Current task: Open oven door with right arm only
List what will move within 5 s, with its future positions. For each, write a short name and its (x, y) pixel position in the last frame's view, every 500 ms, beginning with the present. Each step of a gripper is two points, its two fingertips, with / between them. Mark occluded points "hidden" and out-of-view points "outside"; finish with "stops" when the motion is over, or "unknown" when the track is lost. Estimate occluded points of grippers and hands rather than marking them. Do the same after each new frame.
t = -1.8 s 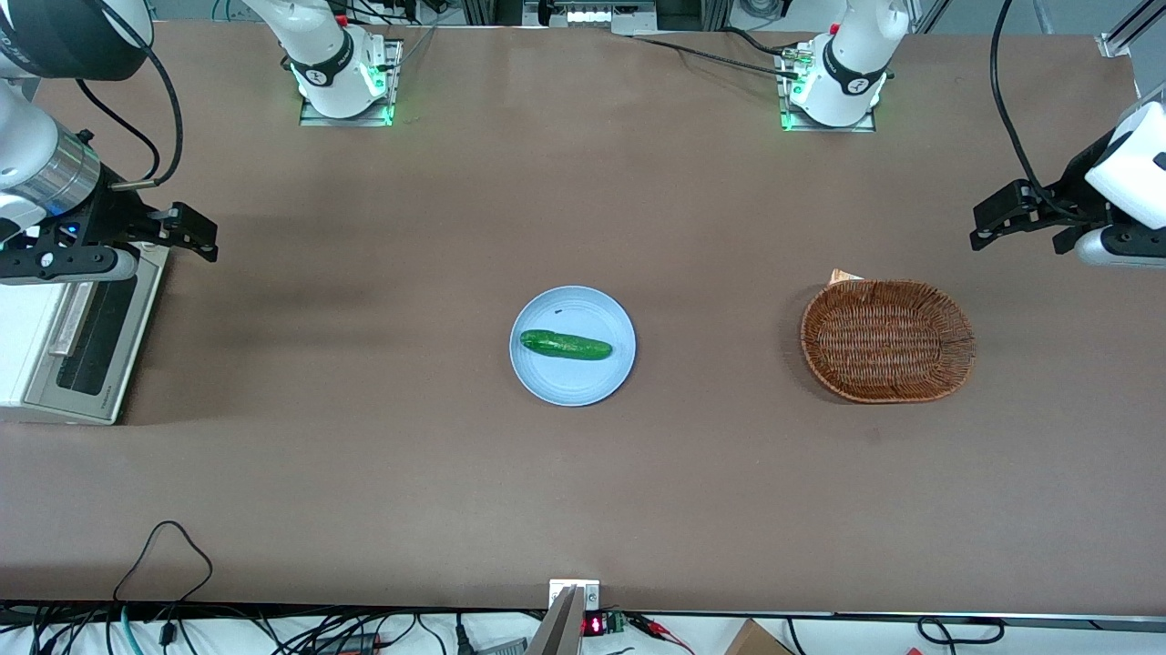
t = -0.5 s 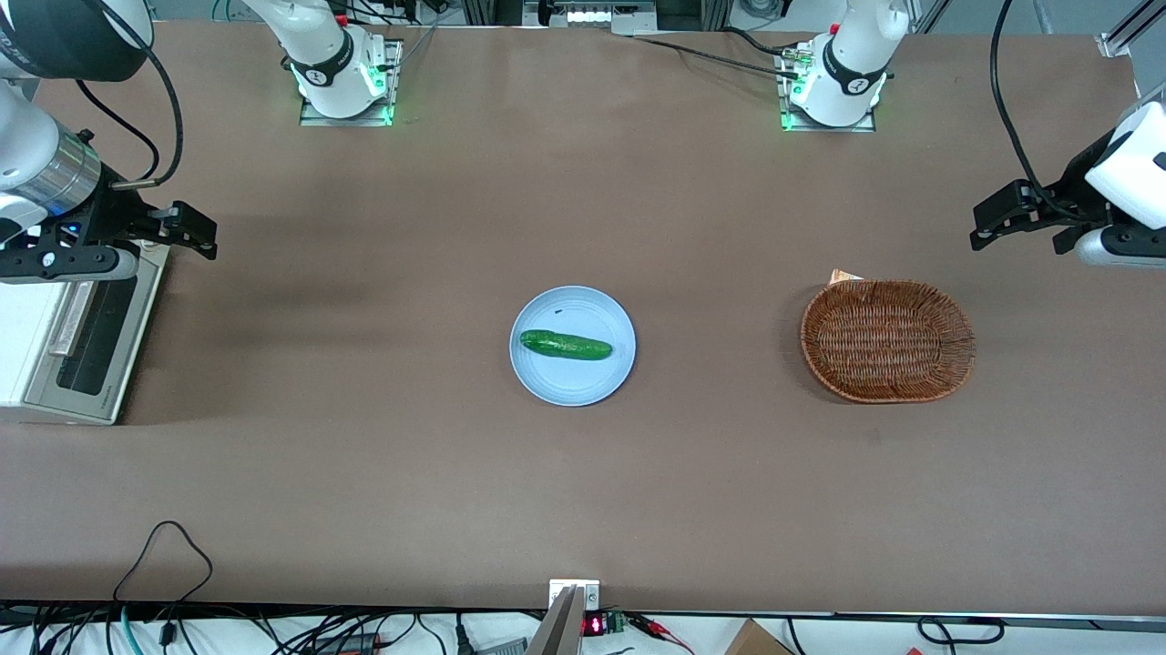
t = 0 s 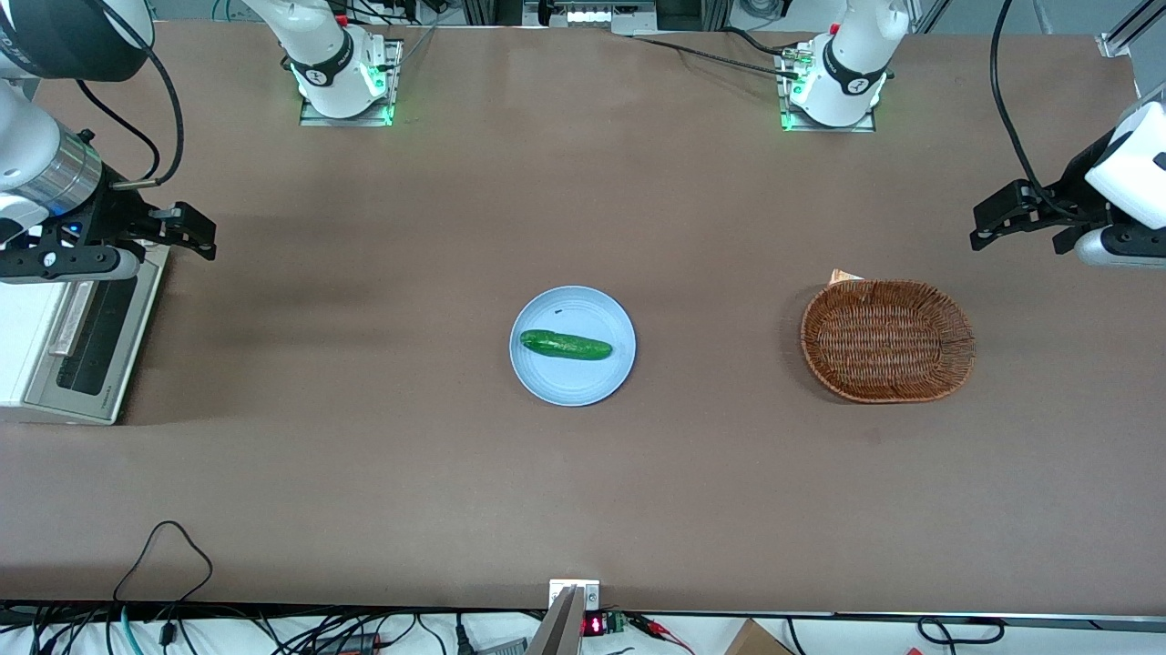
left gripper: (213, 229)/(213, 257) (195, 231)/(195, 260) (199, 236)/(195, 266) (175, 269)/(170, 291) (132, 299)/(127, 318) (96, 318)/(93, 336) (79, 320)/(75, 338) (75, 320)/(71, 338) (75, 320)/(71, 338) (82, 320)/(78, 339) (117, 323)/(113, 341)

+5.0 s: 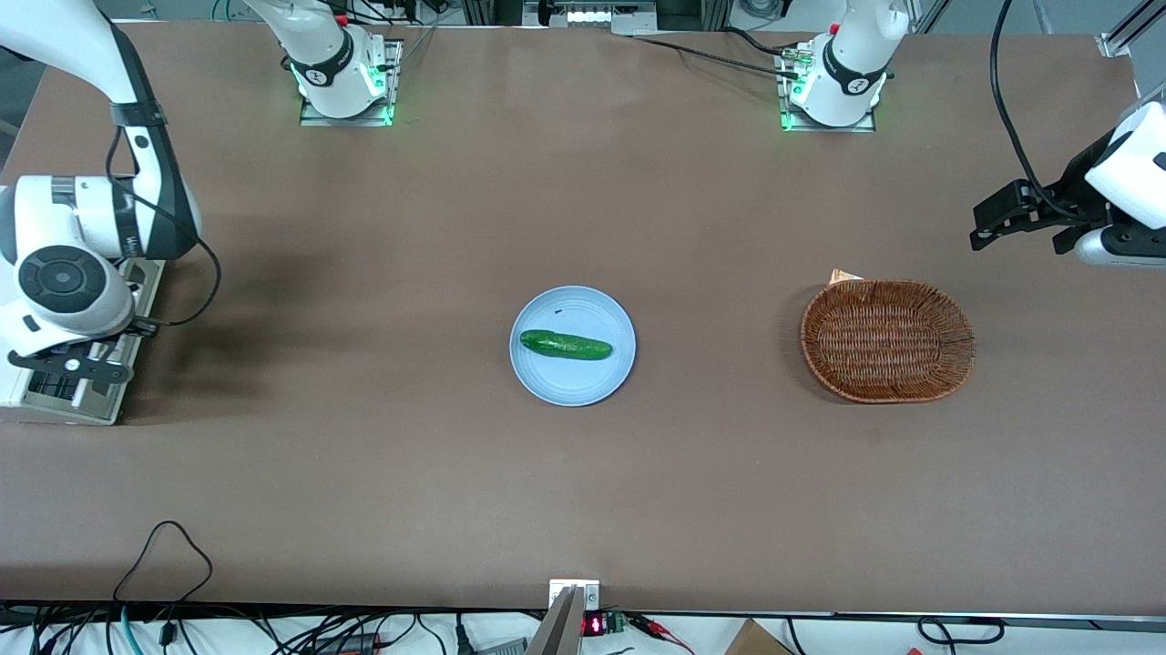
oven door with glass window: (113, 338) (137, 340) (160, 342) (171, 344) stops
left gripper: (113, 322)/(109, 340) (153, 327)/(149, 346) (193, 333)/(189, 351) (210, 339)/(206, 358) (217, 342)/(214, 360) (221, 343)/(217, 361) (257, 350)/(253, 368) (266, 336)/(260, 357) (240, 291)/(235, 315) (216, 246)/(213, 273) (219, 225)/(219, 253)

